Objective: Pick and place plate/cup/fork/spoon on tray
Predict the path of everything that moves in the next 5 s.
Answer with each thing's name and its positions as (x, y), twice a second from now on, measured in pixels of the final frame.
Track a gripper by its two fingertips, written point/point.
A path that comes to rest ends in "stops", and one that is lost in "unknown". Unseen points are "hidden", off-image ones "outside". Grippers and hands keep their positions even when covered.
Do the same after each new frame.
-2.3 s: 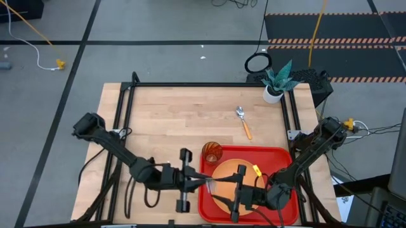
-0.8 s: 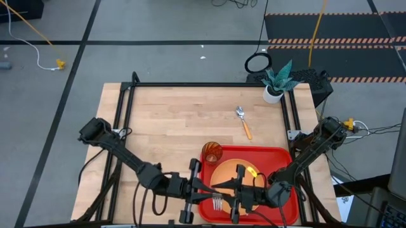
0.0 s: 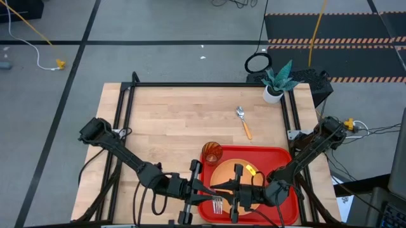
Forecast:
fork with pink handle: (217, 201) (219, 204) (222, 206) (223, 206) (224, 203) (225, 206) (228, 212) (228, 212) (230, 215) stops
robot's left gripper: (219, 195)/(219, 195) (219, 195)/(218, 195) (219, 197)/(218, 201) (223, 196)/(220, 207) (227, 201)/(221, 212) (228, 202)/(222, 211) (228, 202)/(222, 212) (230, 203)/(225, 213) (228, 207)/(224, 214) stops
robot's right gripper: (210, 190)/(210, 189) (209, 192)/(210, 185) (216, 193)/(216, 191) (226, 204)/(225, 202) (223, 204)/(223, 202) (227, 210)/(226, 209) (228, 211)/(227, 210) (228, 212)/(227, 211) (230, 215)/(230, 214) stops

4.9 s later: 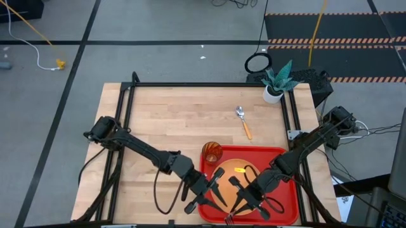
fork with pink handle: (230, 217) (231, 216) (228, 212) (225, 207) (224, 205) (223, 202) (223, 195) (225, 171) (227, 160) (227, 156) (227, 153)
robot's left gripper: (227, 207)/(223, 212) (227, 204)/(220, 213) (227, 204)/(220, 213) (227, 204)/(219, 214) (228, 203)/(221, 212) (226, 205)/(224, 208) (230, 197)/(229, 199) (236, 171)/(236, 171) (232, 147)/(232, 147) (229, 147)/(229, 147) (229, 150)/(229, 150)
robot's right gripper: (232, 215)/(231, 213) (232, 213)/(231, 212) (230, 210)/(229, 208) (227, 206)/(226, 205) (225, 202)/(224, 200) (225, 202)/(224, 201) (222, 197)/(220, 193) (225, 178)/(226, 166) (227, 159)/(233, 150) (222, 151)/(228, 144) (226, 146)/(228, 144)

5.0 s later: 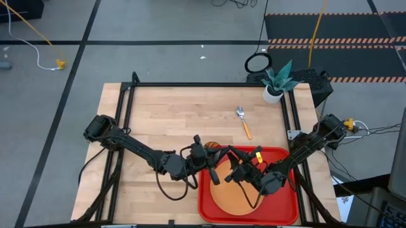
fork with pink handle: (227, 153) (231, 155) (238, 159) (245, 168) (246, 176) (252, 181) (270, 179) (268, 182) stops
robot's left gripper: (229, 150)/(229, 150) (227, 150)/(230, 155) (218, 147)/(222, 157) (208, 142)/(212, 152) (207, 141)/(211, 151) (206, 146)/(209, 156) stops
robot's right gripper: (226, 146)/(228, 144) (228, 147)/(230, 145) (235, 154)/(237, 152) (239, 171)/(241, 168) (240, 192)/(240, 190) (259, 190)/(261, 188) (275, 191)/(277, 190) (272, 194)/(274, 193) (270, 194)/(273, 193) (269, 194)/(274, 193) (269, 197)/(273, 195)

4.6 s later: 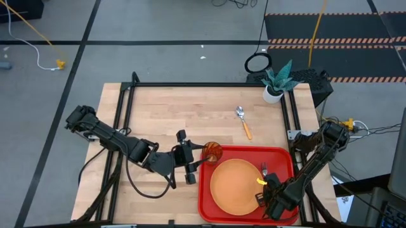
robot's right gripper: (269, 195)/(274, 193) (269, 197)/(273, 196) (268, 198)/(271, 197) (266, 200)/(270, 198) (265, 202)/(269, 201) (264, 205)/(268, 204) (266, 203)/(270, 202) (267, 200)/(269, 200) (266, 197)/(269, 197) (266, 197)/(271, 196) (265, 202)/(271, 200)

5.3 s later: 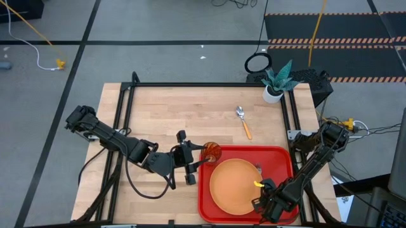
spoon with orange handle: (244, 122) (244, 122) (244, 122) (244, 122) (244, 122) (244, 122) (244, 122) (244, 122) (244, 122) (248, 128) (254, 135)
robot's left gripper: (208, 147)/(211, 158) (208, 151)/(210, 161) (208, 150)/(210, 161) (209, 146)/(212, 156) (201, 129)/(204, 138) (188, 111)/(192, 119) (184, 108)/(188, 115) stops
robot's right gripper: (264, 205)/(270, 203) (261, 204)/(266, 202) (265, 204)/(270, 202) (254, 172)/(258, 169) (244, 141)/(248, 139) (236, 123)/(241, 120) (240, 117)/(244, 114) (239, 120)/(243, 118) (242, 121)/(245, 120) (245, 128)/(246, 127) (253, 131)/(254, 131)

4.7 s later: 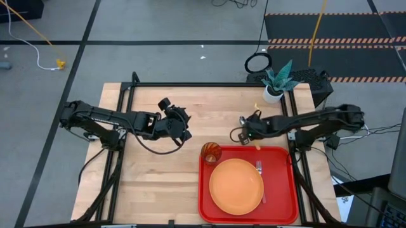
spoon with orange handle: (250, 132) (257, 136) (267, 158) (273, 176) (272, 179) stops
robot's right gripper: (248, 131)/(248, 131) (255, 136)/(256, 135) (265, 156)/(266, 156) (273, 178)/(274, 178) (273, 182)/(274, 182) (272, 183)/(274, 182) (273, 186)/(276, 185) (281, 199)/(283, 197) (277, 203)/(279, 201) stops

